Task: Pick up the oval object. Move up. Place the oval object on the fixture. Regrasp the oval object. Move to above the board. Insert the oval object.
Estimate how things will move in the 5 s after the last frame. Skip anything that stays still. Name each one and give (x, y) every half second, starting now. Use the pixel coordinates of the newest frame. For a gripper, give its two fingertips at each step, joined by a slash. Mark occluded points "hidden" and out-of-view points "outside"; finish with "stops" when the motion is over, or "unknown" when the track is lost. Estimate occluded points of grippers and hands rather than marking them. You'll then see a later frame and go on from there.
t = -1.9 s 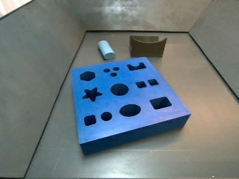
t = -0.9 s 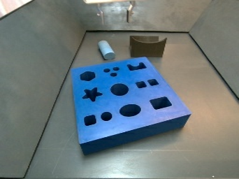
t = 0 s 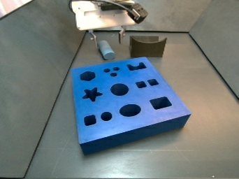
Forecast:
light blue oval peg: (106, 50) (107, 50) (108, 50) (108, 50) (109, 50) (109, 38) (109, 27) (108, 15) (108, 1) (116, 0) (127, 0)
gripper: (120, 45)/(99, 48) (118, 49)/(97, 52) (111, 53)/(102, 55) (113, 53)/(104, 54) (114, 52)/(105, 53) (113, 41)/(104, 42) (114, 31)/(104, 33) (114, 18)/(103, 20) (114, 4)/(102, 5) (124, 2)/(112, 3) (135, 2)/(122, 3)

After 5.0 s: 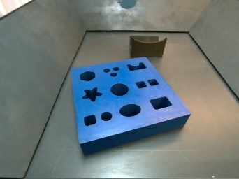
light blue oval peg: (127, 0) (134, 0) (145, 1) (152, 0) (151, 2) (150, 22) (149, 31) (148, 40) stops
gripper: (135, 2)/(122, 3) (141, 2)/(129, 3) (150, 5)/(139, 6) (159, 5)/(147, 6) (158, 8)/(146, 8) (155, 30)/(145, 30) (158, 45)/(140, 44) (163, 33)/(141, 33) (167, 16)/(142, 16) (172, 1)/outside (171, 2)/outside

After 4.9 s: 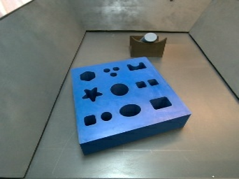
gripper: (171, 2)/outside (170, 1)/outside outside outside outside outside (161, 9)/(137, 8) (158, 25)/(135, 25) (157, 39)/(136, 39) (157, 40)/(136, 40) (153, 31)/(144, 31)

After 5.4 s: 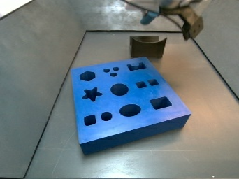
light blue oval peg: (151, 15) (151, 0) hidden hidden hidden hidden hidden hidden (124, 21) (132, 44) (136, 68)
gripper: (155, 17)/(145, 17) outside outside outside outside outside outside outside (135, 5)/(113, 7) (143, 39)/(123, 43) (147, 65)/(127, 71)

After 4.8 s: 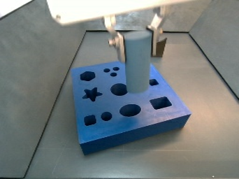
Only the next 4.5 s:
light blue oval peg: (138, 62) (134, 78) (128, 82) (131, 85) (130, 90) (128, 92) (127, 93) (127, 95) (132, 97) (139, 98)
blue board with shaped holes: (124, 102) (124, 102) (124, 102) (124, 102) (124, 102) (123, 102) (122, 100) (122, 99) (125, 97) (130, 96)
gripper: (147, 54)/(127, 59) (144, 71)/(124, 77) (138, 75)/(118, 82) (140, 79)/(121, 85) (139, 83)/(120, 88) (136, 85)/(118, 90) (135, 87)/(117, 93) (134, 89)/(117, 94) (138, 93)/(121, 99) (145, 94)/(130, 100)

